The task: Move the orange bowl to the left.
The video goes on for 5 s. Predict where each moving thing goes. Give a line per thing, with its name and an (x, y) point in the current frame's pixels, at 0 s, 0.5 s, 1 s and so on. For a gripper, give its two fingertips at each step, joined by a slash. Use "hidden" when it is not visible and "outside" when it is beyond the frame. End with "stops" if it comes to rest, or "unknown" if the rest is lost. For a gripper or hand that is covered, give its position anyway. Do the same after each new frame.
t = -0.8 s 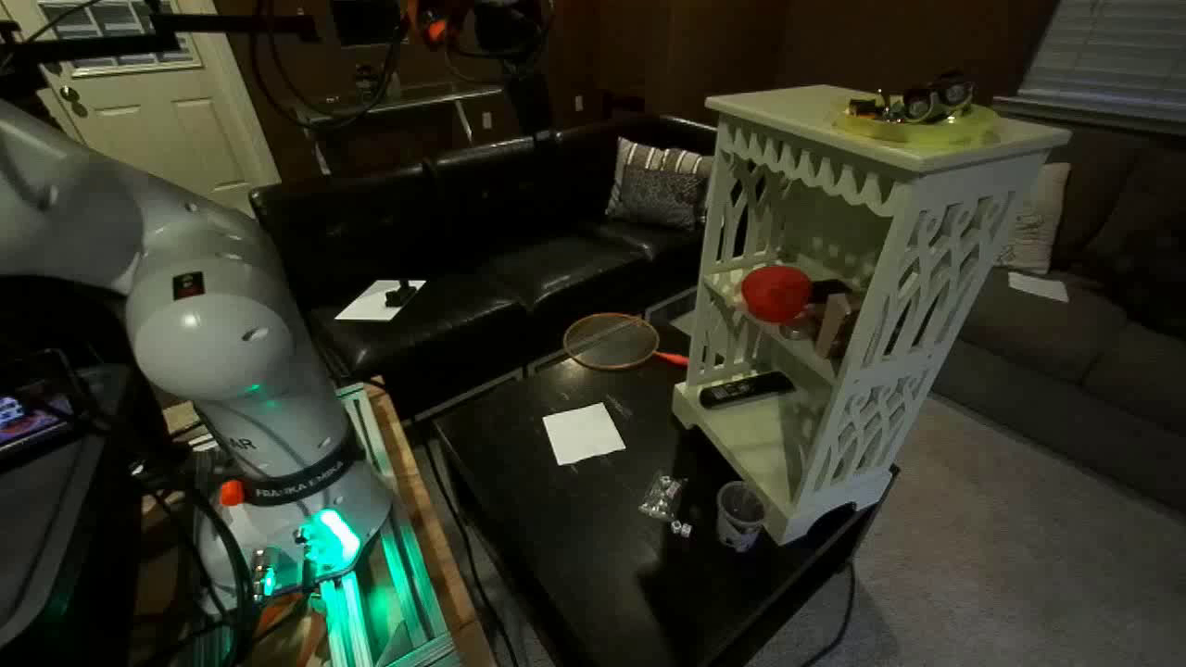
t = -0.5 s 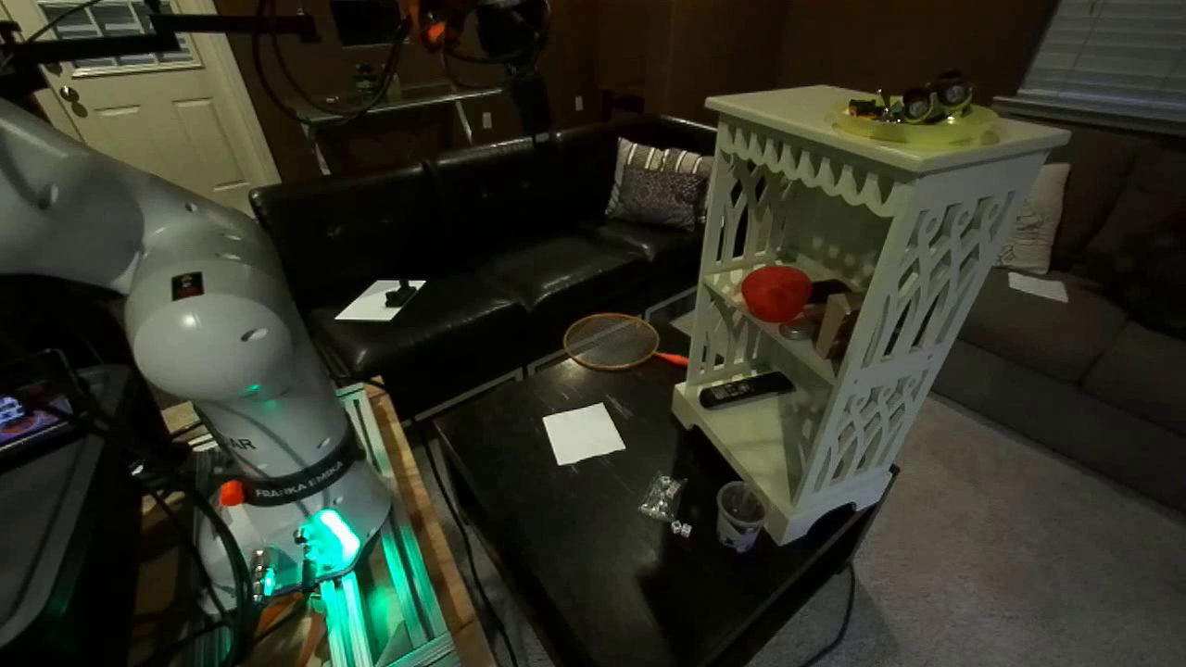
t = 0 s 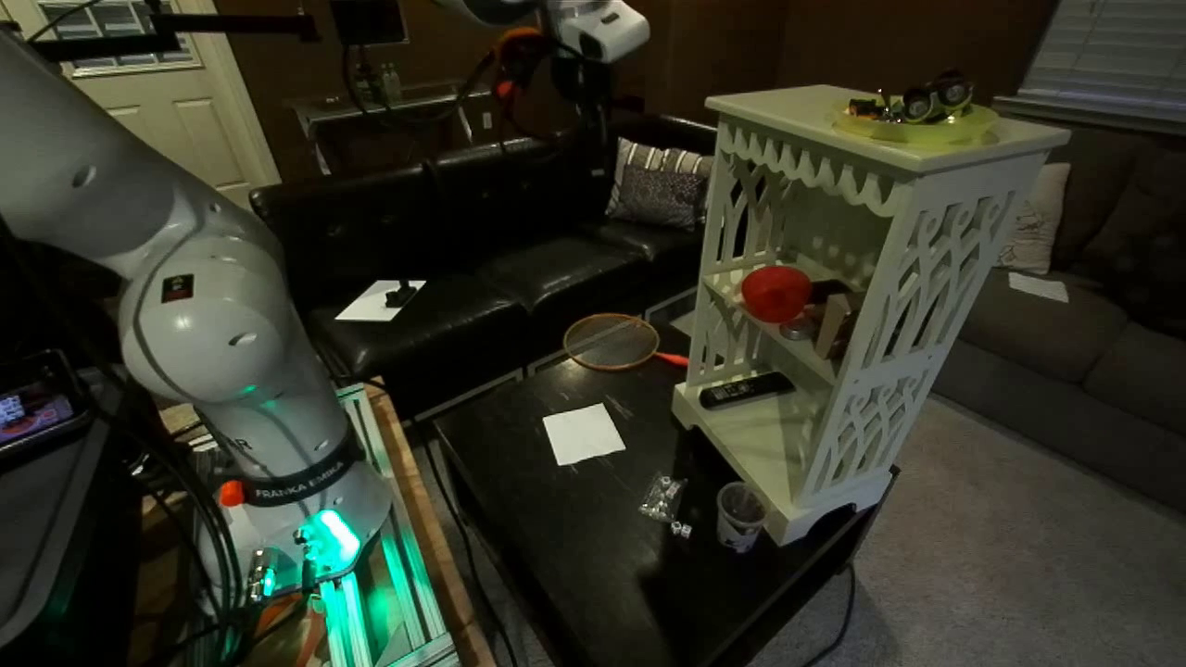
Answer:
orange bowl: (776, 293) (776, 293) (776, 293) (776, 293) (776, 293) (776, 293) (776, 293) (774, 289) (760, 266) (741, 236) (743, 245)
gripper: (608, 185)/(609, 152) (684, 224)/(698, 182) (716, 273)/(742, 229) (707, 301)/(737, 261) (720, 305)/(745, 265) (744, 327)/(766, 286) (747, 316)/(763, 287) (756, 308)/(761, 300) (747, 295)/(748, 294) (731, 258)/(732, 257) (732, 271)/(733, 270)

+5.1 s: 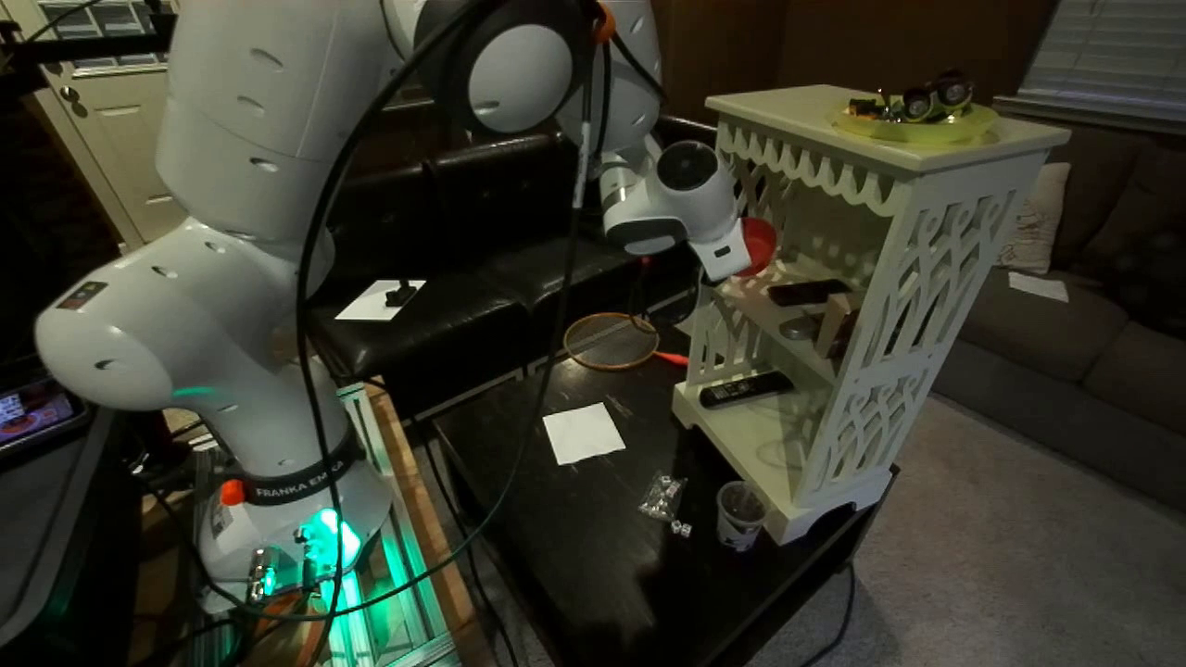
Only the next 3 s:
orange bowl: (743, 246) (744, 248) (757, 263) stops
gripper: (733, 271)/(733, 270) (733, 274)/(733, 273) (748, 274)/(749, 272) (746, 285)/(758, 262) (741, 287)/(763, 247) (696, 323)/(715, 282) (620, 313)/(629, 269)

